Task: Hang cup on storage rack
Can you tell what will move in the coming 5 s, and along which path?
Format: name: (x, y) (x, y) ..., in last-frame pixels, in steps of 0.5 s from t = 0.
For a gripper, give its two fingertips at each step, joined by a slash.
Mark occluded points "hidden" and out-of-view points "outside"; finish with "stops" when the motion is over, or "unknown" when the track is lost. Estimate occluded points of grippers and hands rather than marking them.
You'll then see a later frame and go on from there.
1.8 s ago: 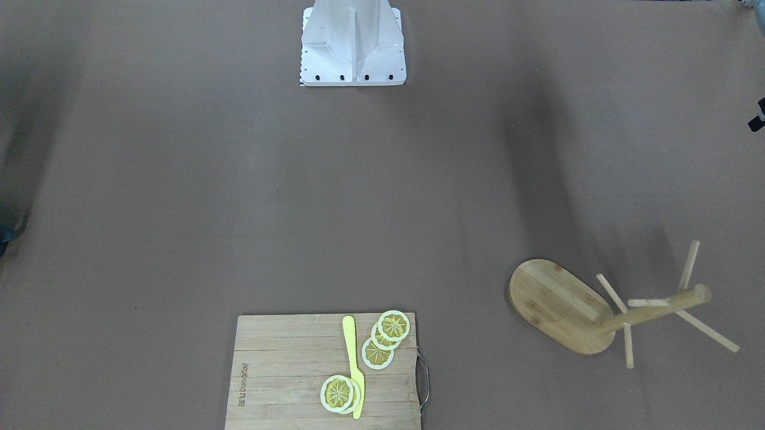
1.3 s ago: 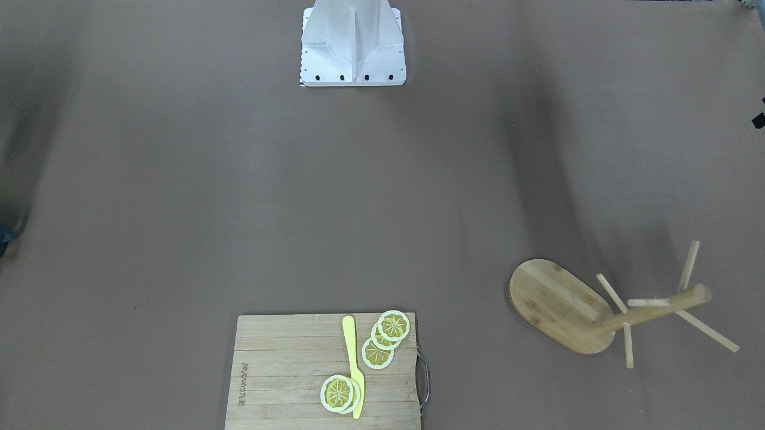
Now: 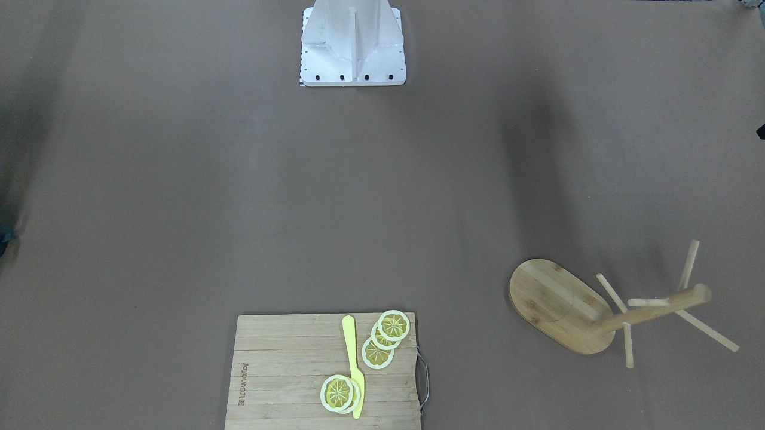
dark teal mug: (2, 235) (2, 235) (17, 229) (60, 214) (185, 187) (265, 173) (304, 172) (343, 172) (346, 173) stops
robot's left gripper: outside/(762, 137) outside/(763, 141) outside/(763, 141) (760, 143)/(721, 136) (669, 151)/(629, 133) (555, 166)/(517, 136) (475, 176)/(445, 139) (430, 167)/(405, 133) (413, 169)/(391, 138) (397, 175)/(376, 145) (394, 181)/(375, 152)
robot's right gripper: outside outside outside (29, 209)/(27, 209) (170, 182)/(169, 182) (253, 162)/(251, 162) (293, 164)/(292, 165) (319, 172)/(318, 173) (334, 180)/(312, 184) (275, 185)/(230, 194) (219, 192)/(173, 203)

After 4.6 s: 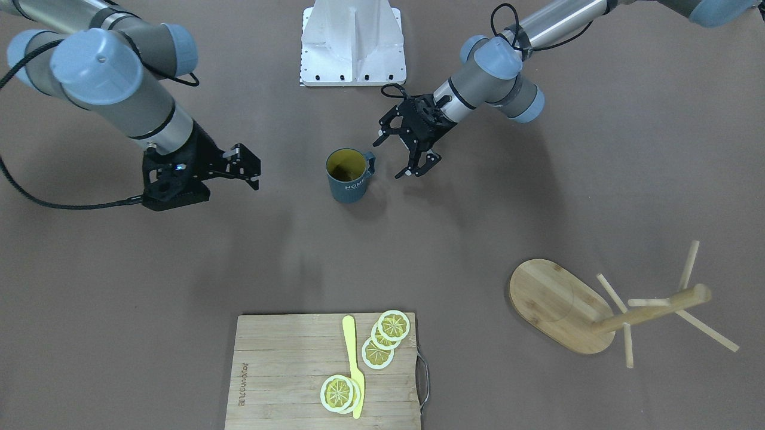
dark teal mug: (349, 174) (349, 174) (349, 174) (349, 173) (351, 172) (395, 195) (452, 229) (509, 264) (566, 299) (595, 300) (619, 296)
robot's left gripper: (396, 177)/(376, 147) (392, 180)/(373, 151) (383, 178)/(366, 151) (377, 180)/(367, 165) (369, 169)/(365, 162) (406, 183)/(399, 177) (462, 212)/(458, 207) (518, 253)/(520, 252) (544, 263)/(552, 265) (581, 262)/(592, 265) (614, 258)/(627, 261)
robot's right gripper: (254, 186)/(208, 197) (212, 194)/(165, 205) (181, 201)/(133, 214) (173, 202)/(126, 214) (165, 201)/(118, 213) (67, 201)/(15, 213) outside outside stops

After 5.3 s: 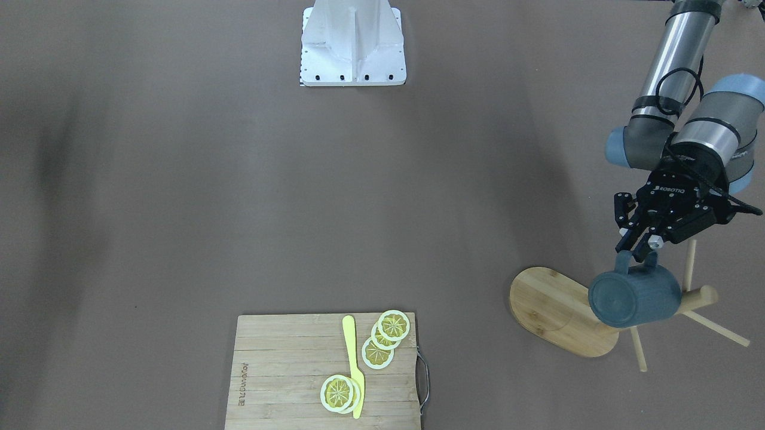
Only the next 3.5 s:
dark teal mug: (635, 294) (635, 304) (636, 314) (637, 324) stops
robot's left gripper: (619, 255)/(633, 259) (621, 230)/(673, 238) (682, 210)/(716, 199) outside/(764, 213) outside outside outside/(757, 184) outside/(760, 172)

